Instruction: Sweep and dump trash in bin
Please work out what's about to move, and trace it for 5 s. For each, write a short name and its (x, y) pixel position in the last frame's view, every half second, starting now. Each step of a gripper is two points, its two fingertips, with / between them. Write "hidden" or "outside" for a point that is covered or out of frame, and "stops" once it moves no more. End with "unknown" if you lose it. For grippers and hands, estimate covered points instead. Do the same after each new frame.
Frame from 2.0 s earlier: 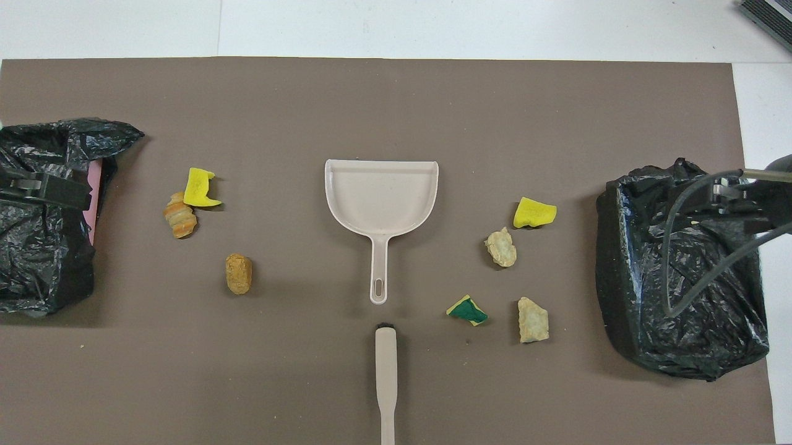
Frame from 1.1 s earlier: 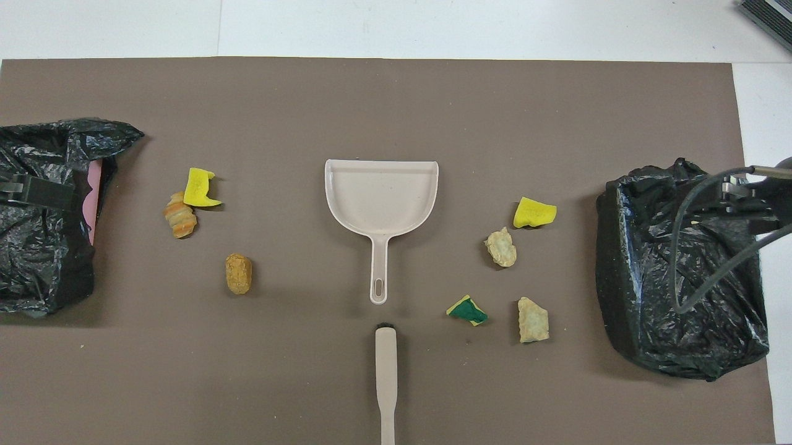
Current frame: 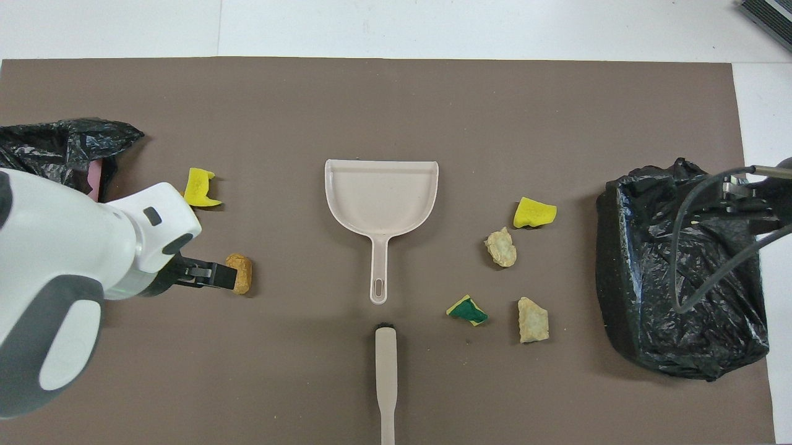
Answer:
beige hand brush: (386, 398) (386, 398) (386, 398) (386, 398) (386, 398) (386, 398) (382, 392) (316, 338) (230, 272) (158, 235) (135, 214)
robot's left gripper: (226, 279)/(168, 273) (319, 326)/(265, 321) (390, 389)/(339, 386) (409, 429)/(361, 426) (420, 434)/(374, 430) (418, 440)/(376, 437) (391, 430)/(378, 430) (328, 371)/(314, 373) (245, 299)/(231, 303) (171, 268)/(156, 270) (127, 238)/(112, 236)
robot's right gripper: (751, 225)/(678, 212) (738, 216)/(666, 205) (688, 210)/(620, 203) (679, 214)/(611, 205) (673, 217)/(605, 206) (658, 223)/(591, 209) (581, 224)/(521, 213) (484, 230)/(433, 219) (417, 247)/(369, 241) (397, 260)/(351, 257) (390, 261)/(367, 260)

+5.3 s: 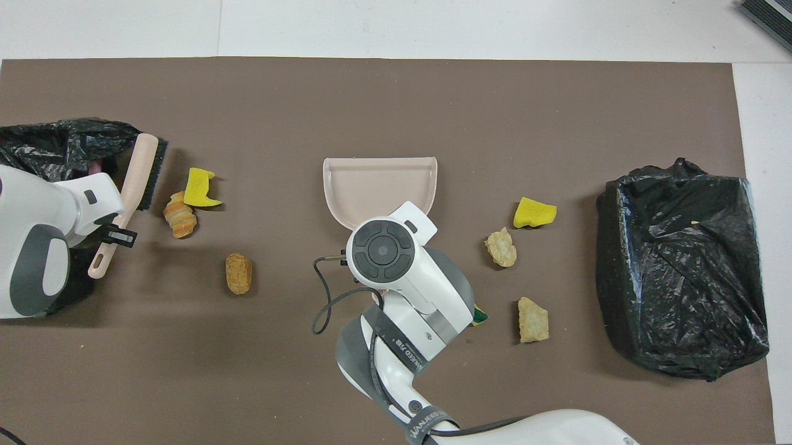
beige dustpan: (380, 205) (390, 195) (379, 211) (388, 229) (397, 241) (398, 242) (400, 246) stops
beige hand brush: (126, 203) (157, 225) (191, 246) (178, 251) (173, 256) (195, 266) (243, 268) (292, 269) (334, 274) (302, 277) (239, 291)
notched yellow sponge scrap: (200, 188) (217, 198) (247, 217) (253, 220) (254, 220) (254, 220) (285, 216) (321, 211) (366, 213) (374, 213) (377, 212)
striped croissant piece: (179, 216) (195, 228) (227, 244) (233, 247) (234, 247) (235, 247) (271, 248) (312, 249) (349, 248) (345, 250) (338, 252)
robot's left gripper: (125, 236)/(112, 232) (152, 255)/(140, 249) (184, 278)/(173, 271) (182, 279)/(169, 274) (169, 291)/(155, 290) (205, 297)/(191, 298) (251, 300)/(238, 302) (305, 297)/(292, 299) (361, 307)/(348, 309) (321, 305)/(307, 309) (254, 310)/(241, 317)
robot's right gripper: (388, 258)/(373, 258) (415, 249)/(399, 252) (429, 248)/(418, 260) (453, 235)/(449, 250) (459, 231)/(459, 246) (459, 231)/(459, 246) (459, 233)/(461, 248) stops

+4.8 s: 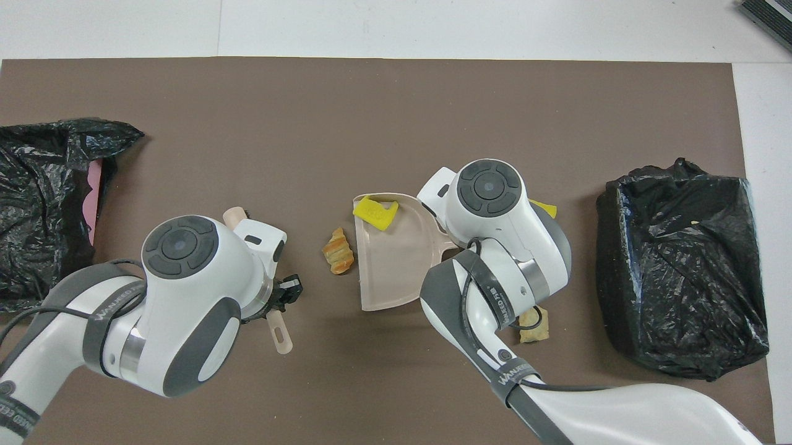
beige dustpan: (405, 248) (406, 247) (407, 247) (410, 246) (413, 244) (413, 244) (417, 243) (452, 228) (535, 220) (649, 241) (733, 275)
beige hand brush: (259, 278) (215, 307) (245, 308) (291, 284) (354, 284) (368, 284) (338, 286) (336, 315) (364, 354) stops
notched yellow sponge scrap: (376, 213) (377, 211) (379, 211) (380, 210) (387, 209) (394, 210) (399, 209) (435, 192) (522, 180) (627, 197) (712, 233)
striped croissant piece: (338, 252) (338, 252) (338, 252) (338, 252) (395, 245) (413, 244) (419, 243) (456, 228) (543, 220) (651, 242) (738, 273)
brown nugget: hidden (252, 286) (272, 280) (315, 271) (373, 252) (389, 251) (395, 253) (430, 237) (514, 230) (622, 251) (708, 286)
robot's left gripper: (280, 305)/(267, 311) (237, 332)/(224, 339) (268, 333)/(255, 339) (313, 310)/(300, 315) (370, 313)/(358, 316) (385, 314)/(373, 315) (348, 310)/(335, 312) (348, 344)/(335, 346) (376, 383)/(363, 386) (384, 367)/(350, 375) (345, 297)/(299, 313)
robot's right gripper: (464, 232)/(465, 247) (465, 232)/(467, 247) (466, 232)/(467, 247) (468, 231)/(469, 246) (472, 229)/(473, 244) (472, 230)/(473, 244) (474, 229)/(475, 243) (516, 212)/(518, 227) (615, 206)/(616, 223) (742, 232)/(745, 251) outside

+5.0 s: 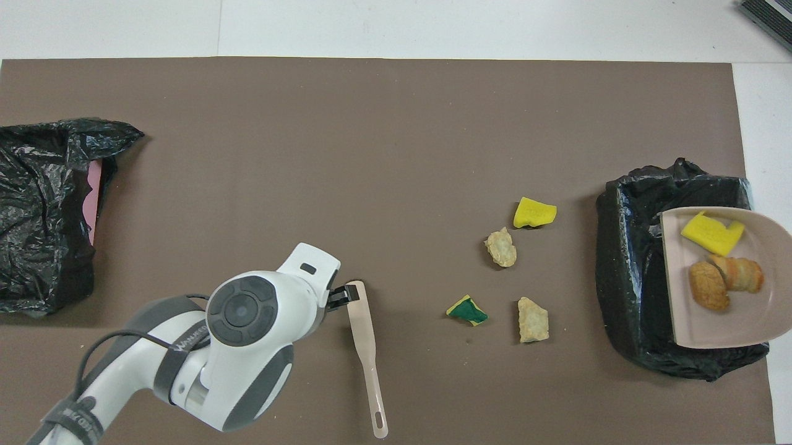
beige dustpan: (733, 274) (757, 300) (758, 298) (763, 300) (778, 305) (783, 306) (766, 306) (768, 310) (767, 294) (742, 256) (641, 198)
notched yellow sponge scrap: (712, 232) (727, 257) (727, 262) (729, 276) (748, 282) (758, 287) (723, 281) (710, 267) (714, 262) hidden hidden
striped croissant piece: (738, 273) (752, 294) (727, 296) (693, 302) (686, 299) (686, 299) (686, 299) (686, 299) (686, 299) (686, 299) hidden
brown nugget: (708, 286) (723, 309) (691, 308) (662, 316) (662, 316) (662, 316) (662, 316) (662, 316) (662, 316) (662, 316) hidden
robot's left gripper: (346, 298)/(300, 314) (263, 232)/(213, 243) (169, 203)/(112, 207) (117, 199)/(54, 196) (103, 194)/(38, 191) (108, 201)/(43, 197) (100, 203)/(32, 197) (87, 204)/(18, 200) stops
robot's right gripper: outside outside outside outside outside outside outside outside outside outside (728, 218)/(717, 237)

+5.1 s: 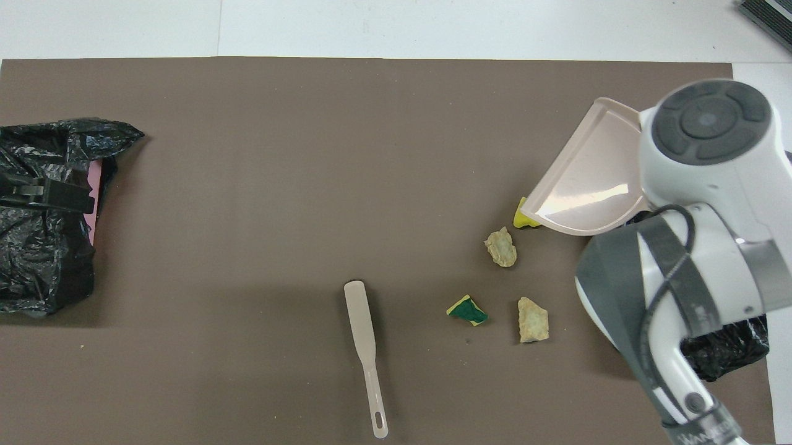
beige dustpan: (606, 180) (487, 149) (418, 141) (364, 160) (349, 174) (349, 187) stops
beige hand brush: (366, 355) (366, 355) (366, 355) (366, 355) (366, 355) (366, 355) (366, 355) (366, 355) (366, 355) (366, 355) (406, 366)
robot's left gripper: (87, 204)/(18, 201) (87, 204)/(18, 201) (87, 204)/(18, 201) (87, 204)/(18, 201) (87, 204)/(18, 201) (88, 205)/(20, 201) (127, 212)/(61, 204) (219, 200)/(159, 197) (301, 206)/(247, 207) (359, 214)/(311, 219) (380, 227)/(336, 232)
robot's right gripper: (685, 206)/(671, 223) (525, 201)/(506, 205) (443, 188)/(426, 189) (368, 219)/(351, 219) (361, 231)/(346, 232) (371, 234)/(351, 238) (391, 251)/(342, 261) (387, 364)/(336, 382) (394, 393)/(354, 409) (383, 393)/(370, 397) (398, 408)/(384, 411)

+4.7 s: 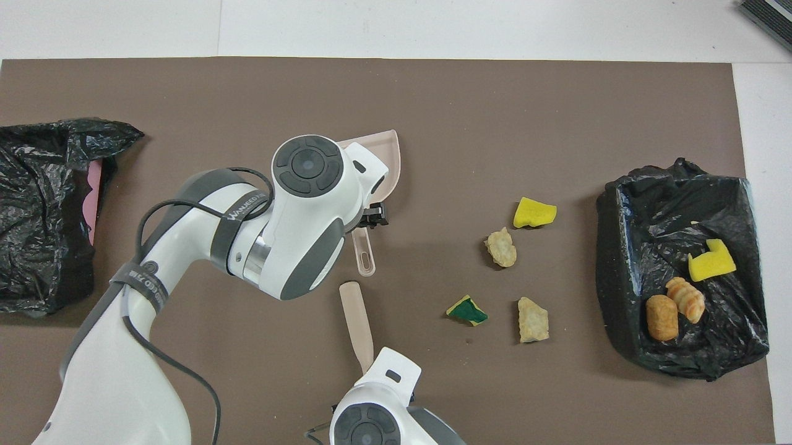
beige dustpan: (349, 187) (349, 185) (345, 182) (328, 174) (308, 186) (324, 245) (342, 279) (355, 284) (356, 279) (344, 263) (341, 255)
beige hand brush: (365, 356) (433, 373) (504, 386) (561, 388) (556, 381) (512, 351) (470, 334) (432, 344) (404, 343) (442, 288) (529, 243)
green and yellow sponge scrap: (467, 310) (467, 310) (467, 310) (467, 310) (466, 310) (465, 310) (444, 311) (411, 318) (375, 318) (373, 301) (373, 294)
pale square pastry piece: (532, 320) (532, 320) (532, 320) (532, 320) (525, 315) (497, 291) (456, 276) (408, 284) (381, 288) (378, 268) (375, 260)
robot's left gripper: (371, 223)/(323, 227) (372, 226)/(343, 229) (358, 221)/(343, 222) (314, 220)/(298, 216) (252, 221)/(240, 208) (248, 260)/(245, 243) (285, 295)/(284, 279) (300, 300)/(298, 284) (304, 294)/(302, 279) (293, 283)/(290, 267) (288, 277)/(284, 262)
robot's right gripper: (383, 393)/(370, 397) (425, 425)/(411, 426) outside (566, 442)/(550, 436) (559, 433)/(544, 427) (514, 395)/(501, 390) (470, 369)/(457, 366) (444, 385)/(431, 386) (413, 388)/(399, 390) (456, 328)/(442, 329) (549, 279)/(534, 281)

